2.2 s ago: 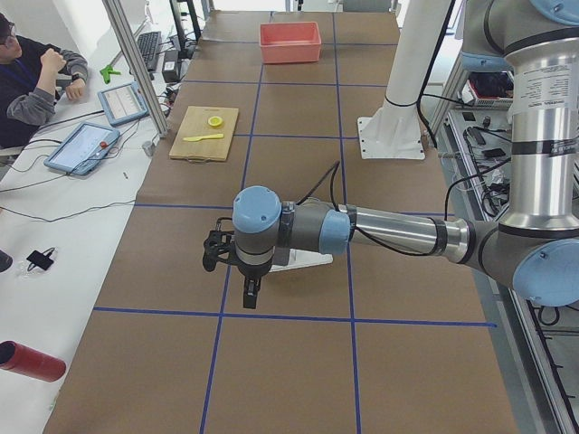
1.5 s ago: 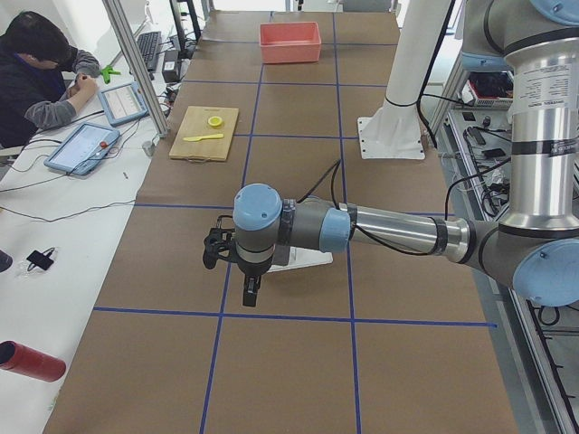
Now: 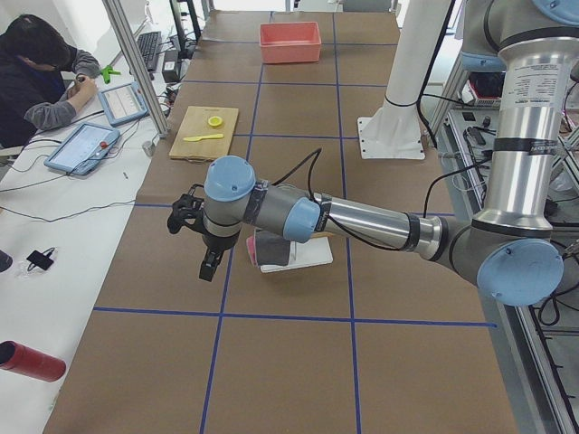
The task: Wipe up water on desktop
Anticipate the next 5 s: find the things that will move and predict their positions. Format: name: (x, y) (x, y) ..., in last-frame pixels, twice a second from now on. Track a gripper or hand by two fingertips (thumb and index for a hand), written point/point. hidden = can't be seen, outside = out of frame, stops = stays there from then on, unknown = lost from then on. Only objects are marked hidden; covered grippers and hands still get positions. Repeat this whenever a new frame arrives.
grey and pink cloth: (270, 250) (270, 250) (270, 250) (270, 250) (270, 250) (270, 250) (267, 249) (264, 247) (257, 236) (246, 210) (235, 184)
robot's left gripper: (209, 275)/(222, 245) (206, 266)/(222, 237) (228, 258)/(240, 231) (254, 253)/(263, 227) (263, 250)/(270, 230) (266, 245)/(268, 239) (266, 242)/(267, 241) (264, 238)/(264, 237) (253, 234)/(254, 233) (232, 205)/(232, 204) (223, 174)/(223, 173)
robot's right gripper: (297, 10)/(295, 1) (294, 9)/(292, 1) (294, 10)/(292, 1) (294, 11)/(293, 2) (294, 11)/(293, 2) (294, 11)/(293, 2) (294, 11)/(293, 3) (294, 12)/(293, 3) (294, 12)/(293, 3) (291, 12)/(288, 4) (283, 16)/(280, 7)

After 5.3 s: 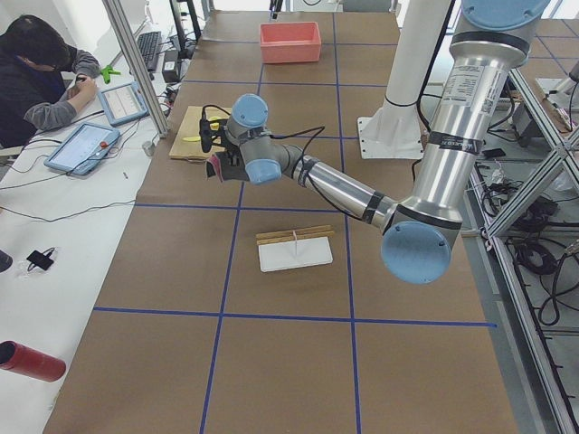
grey and pink cloth: (227, 167) (240, 138) (255, 116) (268, 99) (269, 96) (271, 96) (273, 95) (277, 95) (279, 95) stops
robot's left gripper: (228, 154)/(227, 153) (243, 127)/(243, 126) (261, 105)/(260, 104) (273, 87)/(273, 86) (274, 85)/(274, 84) (274, 83)/(274, 82) (277, 83)/(276, 82) (284, 81)/(284, 81) stops
robot's right gripper: (275, 21)/(272, 14) (266, 40)/(258, 32) (267, 64)/(258, 54) (276, 81)/(265, 69) (287, 91)/(276, 78) (293, 95)/(282, 83) (290, 94)/(280, 82) (289, 93)/(279, 82) (287, 92)/(280, 83) (283, 89)/(281, 87) (282, 87)/(282, 87)

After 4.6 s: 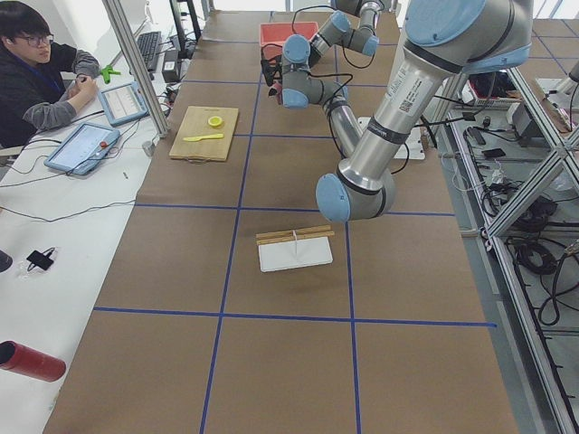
grey and pink cloth: (281, 94) (282, 97) (281, 94) (280, 89) (278, 85) (275, 82) (280, 83) (288, 87) (290, 95) (292, 103) (294, 110)
hand on the left: (88, 79)/(94, 82) (83, 75)/(92, 76) (65, 63)/(68, 63) (39, 45)/(29, 44) (29, 39)/(12, 39) (27, 42)/(9, 42) (30, 41)/(14, 40) (36, 39)/(23, 35) stops
robot's left gripper: (287, 81)/(287, 80) (287, 83)/(286, 82) (276, 101)/(274, 87) (246, 129)/(250, 107) (219, 174)/(232, 156) (198, 253)/(217, 231) (208, 318)/(223, 287) (215, 328)/(229, 296) stops
robot's right gripper: (283, 89)/(281, 87) (282, 87)/(281, 86) (278, 82)/(277, 82) (272, 77)/(272, 76) (269, 73)/(269, 72) (269, 66)/(269, 66) (280, 65)/(280, 64) (291, 77)/(291, 76) (294, 104)/(294, 104) (294, 112)/(294, 112) (308, 99)/(308, 98)

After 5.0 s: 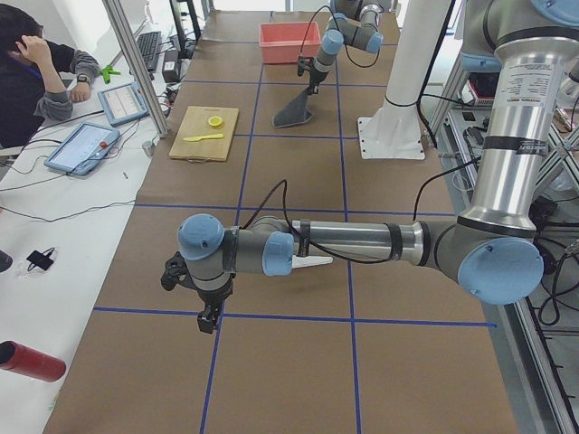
grey and pink cloth: (294, 111) (305, 102) (317, 93) (315, 103) (315, 113) (317, 121) (320, 128) (315, 110) (313, 104) stops
robot's right gripper: (310, 96)/(310, 95) (328, 71)/(328, 70) (334, 68)/(334, 68) (324, 93)/(324, 93) (321, 116)/(321, 116) (330, 120)/(330, 120) (331, 118)/(331, 118) (322, 99)/(322, 98) (328, 72)/(328, 72) (326, 82)/(326, 82) (327, 106)/(327, 106)

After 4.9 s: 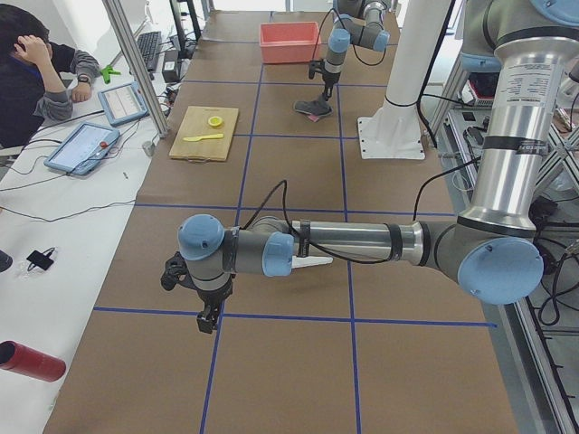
grey and pink cloth: (313, 108) (306, 97) (298, 87) (291, 77) (292, 49) (294, 25) (298, 21) (302, 17) (301, 25) (301, 34) (300, 38)
hand on the left: (34, 39)/(19, 37) (35, 39)/(20, 37) (36, 39)/(21, 36) (36, 39)/(22, 36) (37, 39)/(22, 36) (37, 39)/(23, 36) (38, 39)/(23, 36) (38, 39)/(24, 36) (40, 38)/(26, 34) (42, 37)/(29, 31) (46, 39)/(38, 33)
robot's right gripper: (326, 102)/(326, 102) (328, 117)/(328, 117) (320, 104)/(320, 104) (300, 67)/(300, 67) (293, 31)/(293, 31) (303, 7)/(303, 7) outside (310, 1)/(310, 0) (308, 6)/(308, 5) (309, 9)/(305, 2) (310, 6)/outside

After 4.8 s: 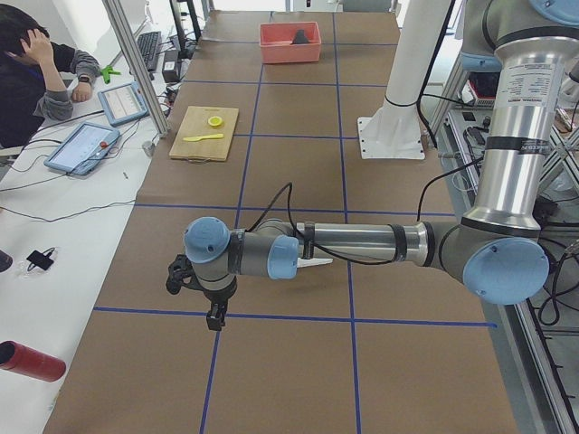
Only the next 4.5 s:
hand on the left: (42, 36)/(30, 30) (50, 43)/(47, 38) (58, 49)/(64, 46) (58, 52)/(64, 50) (50, 52)/(48, 52) (42, 52)/(31, 53) stops

